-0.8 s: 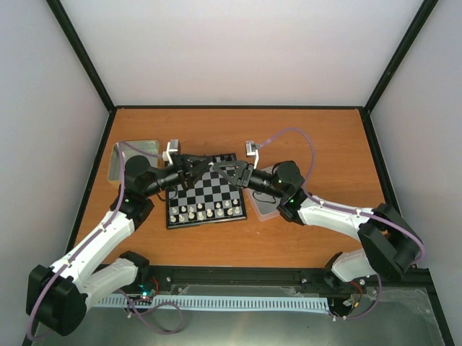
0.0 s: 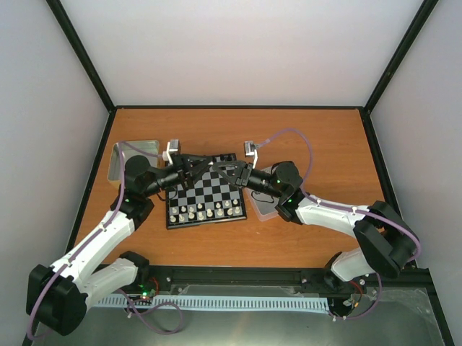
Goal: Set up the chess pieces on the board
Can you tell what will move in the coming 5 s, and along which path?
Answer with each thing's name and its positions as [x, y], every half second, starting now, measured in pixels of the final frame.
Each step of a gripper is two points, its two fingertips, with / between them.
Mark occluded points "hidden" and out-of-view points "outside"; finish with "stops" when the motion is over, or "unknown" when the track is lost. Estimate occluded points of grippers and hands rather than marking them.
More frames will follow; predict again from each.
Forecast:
white chess pawn: [212, 164] [212, 170] [226, 191] hidden hidden [209, 206] stops
robot's left gripper: [212, 162]/[212, 159] [208, 170]/[209, 159] [156, 169]/[174, 160] [136, 178]/[159, 171] [133, 182]/[157, 173] [131, 182]/[154, 174] [131, 182]/[155, 174] [131, 182]/[155, 174] [131, 182]/[155, 174] [128, 173]/[157, 171] [109, 172]/[140, 170]
robot's right gripper: [213, 165]/[213, 166] [214, 173]/[215, 173] [228, 192]/[229, 192] [214, 193]/[215, 192] [207, 200]/[208, 199] [209, 204]/[209, 204] [208, 204]/[209, 204] [208, 207]/[211, 205] [202, 203]/[210, 197] [227, 188]/[242, 181] [305, 174]/[335, 172]

